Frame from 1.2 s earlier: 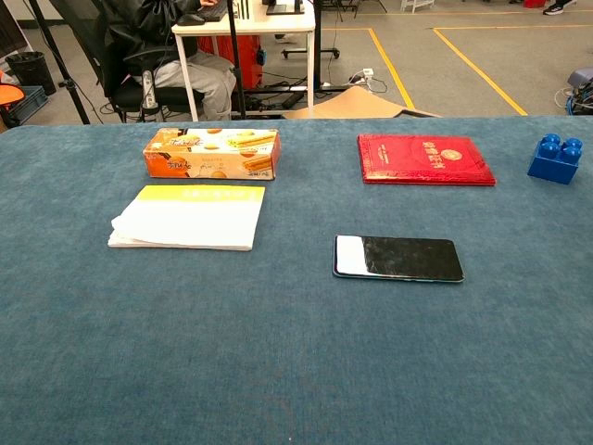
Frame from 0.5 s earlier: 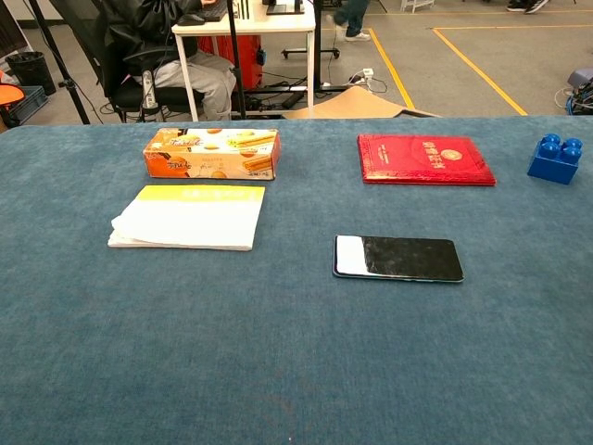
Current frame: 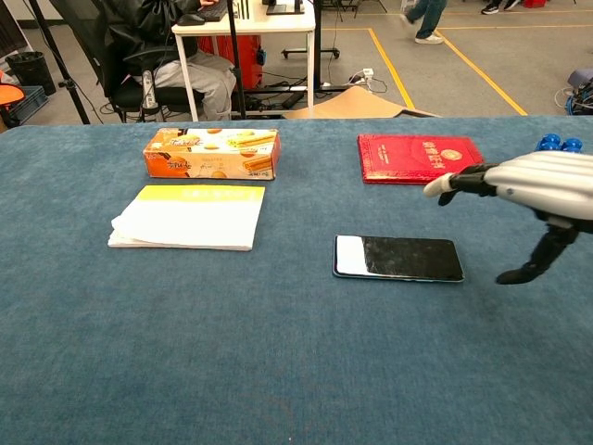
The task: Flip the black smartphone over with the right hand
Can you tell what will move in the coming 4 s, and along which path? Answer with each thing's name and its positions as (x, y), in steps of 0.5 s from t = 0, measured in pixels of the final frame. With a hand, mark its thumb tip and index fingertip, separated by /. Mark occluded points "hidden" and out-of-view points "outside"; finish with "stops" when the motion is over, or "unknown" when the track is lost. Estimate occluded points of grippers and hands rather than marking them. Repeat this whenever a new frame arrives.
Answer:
black smartphone with light blue back: (398, 259) (398, 259) (398, 258) (396, 255) (393, 249) (395, 256) (399, 273) stops
silver five-fingered robot hand: (498, 279)/(426, 192) (436, 283)/(376, 218) (417, 287)/(362, 230) (408, 280)/(358, 229) (398, 265)/(357, 234) (392, 261)/(359, 244) (400, 258)/(370, 250) (405, 216)/(376, 219) (481, 147)/(440, 82)

